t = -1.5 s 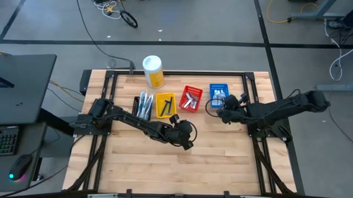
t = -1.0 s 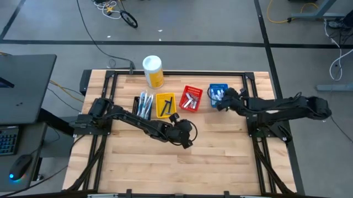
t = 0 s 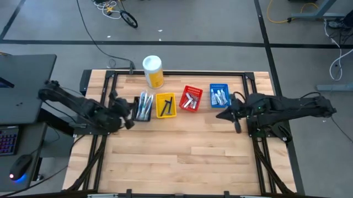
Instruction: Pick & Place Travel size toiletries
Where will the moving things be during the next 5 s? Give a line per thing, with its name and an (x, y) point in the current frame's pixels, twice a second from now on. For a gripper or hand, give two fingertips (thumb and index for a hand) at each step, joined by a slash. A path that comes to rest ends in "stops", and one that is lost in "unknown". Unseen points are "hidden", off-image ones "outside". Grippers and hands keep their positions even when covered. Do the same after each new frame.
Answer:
robot's left gripper: (138, 104)/(138, 104) (134, 111)/(134, 111) (133, 112)/(133, 112) (136, 112)/(136, 112) (137, 106)/(137, 106) (137, 106)/(137, 106) (138, 110)/(138, 111) (138, 116)/(138, 116) stops
robot's right gripper: (216, 116)/(216, 116) (225, 129)/(225, 128) (226, 127)/(226, 127) (229, 130)/(229, 130) (228, 133)/(228, 133) (225, 129)/(225, 129) (222, 122)/(222, 122) (220, 118)/(220, 118) stops

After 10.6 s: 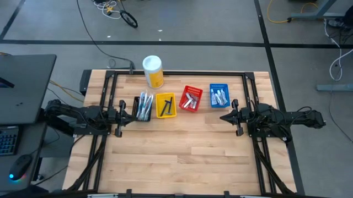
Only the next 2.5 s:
human hand: outside outside (4, 167)/(15, 168) (15, 162)/(27, 164) (18, 161)/(30, 163) (18, 161)/(30, 163)

